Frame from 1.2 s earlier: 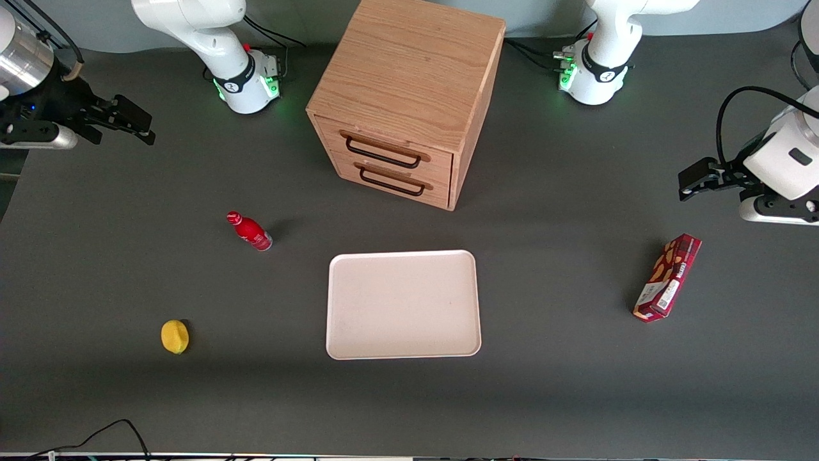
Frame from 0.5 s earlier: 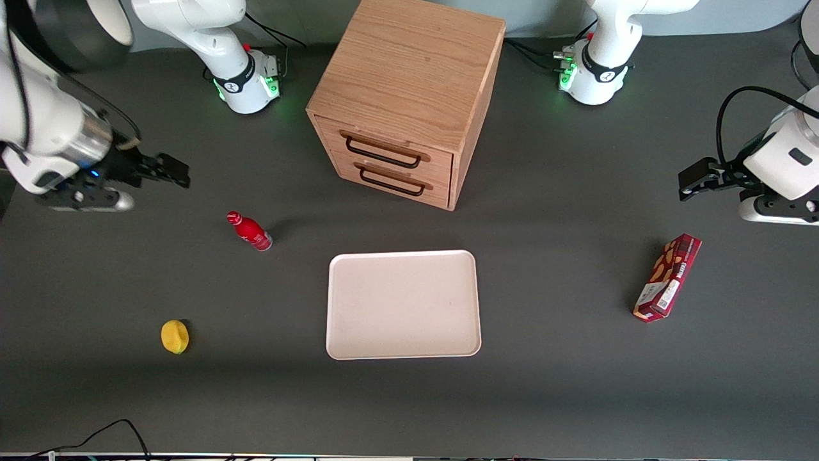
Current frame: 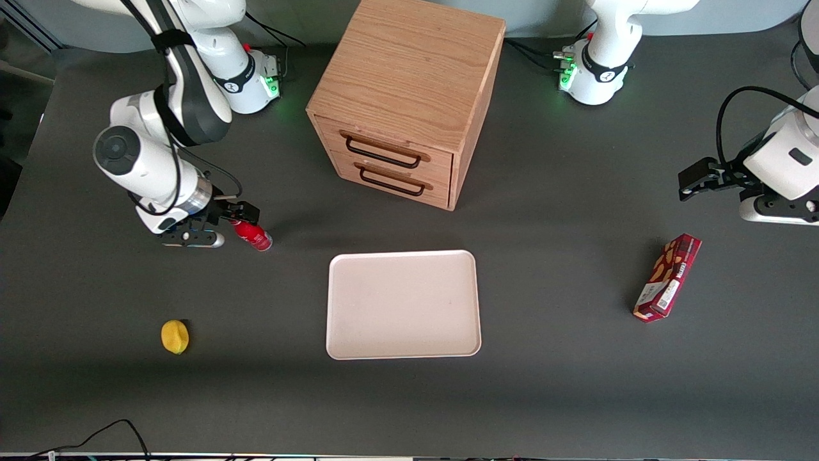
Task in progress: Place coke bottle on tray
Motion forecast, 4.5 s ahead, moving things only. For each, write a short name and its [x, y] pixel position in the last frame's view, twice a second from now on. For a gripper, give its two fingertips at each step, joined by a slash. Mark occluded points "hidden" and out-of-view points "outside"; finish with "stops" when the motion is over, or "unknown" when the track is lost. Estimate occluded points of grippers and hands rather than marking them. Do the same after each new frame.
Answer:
red coke bottle: [251, 232] [251, 232] [251, 232] [251, 232] [232, 225] [233, 232] [305, 287] [339, 320] [343, 325] [343, 325]
gripper: [219, 222]/[255, 223] [222, 222]/[257, 223] [225, 223]/[255, 223] [235, 224]/[246, 224] [204, 216]/[218, 215] [197, 215]/[213, 214] [292, 286]/[305, 288] [320, 315]/[332, 318] [315, 317]/[338, 323] [230, 280]/[277, 287]

